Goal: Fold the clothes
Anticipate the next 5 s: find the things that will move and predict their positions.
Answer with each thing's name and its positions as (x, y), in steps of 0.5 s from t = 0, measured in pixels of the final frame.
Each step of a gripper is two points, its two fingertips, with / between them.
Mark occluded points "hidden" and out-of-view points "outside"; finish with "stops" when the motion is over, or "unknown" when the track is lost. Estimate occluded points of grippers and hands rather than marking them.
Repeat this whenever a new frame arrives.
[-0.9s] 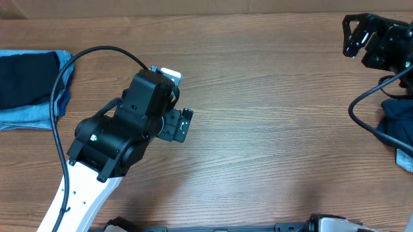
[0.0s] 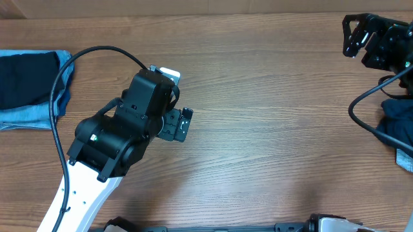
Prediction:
robot's left gripper: (145, 102)/(183, 113) (145, 102)/(183, 113) (145, 102)/(183, 113) (145, 102)/(183, 113) (145, 102)/(183, 114) (145, 102)/(183, 114) (145, 102)/(183, 114) (145, 102)/(183, 114) (142, 102)/(181, 113) (117, 80)/(157, 88) (121, 117)/(157, 128)
robot's right gripper: (348, 17)/(392, 28) (348, 17)/(392, 28) (348, 17)/(392, 28) (339, 35)/(386, 38) (302, 127)/(341, 125) (292, 146)/(327, 144) (289, 150)/(321, 148) stops

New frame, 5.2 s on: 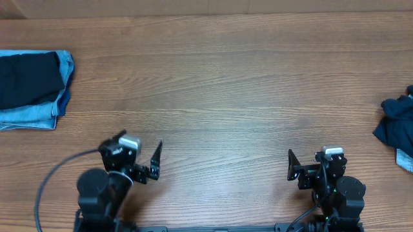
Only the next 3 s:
robot's left gripper: (126, 132)/(161, 142) (131, 142)/(164, 152) stops

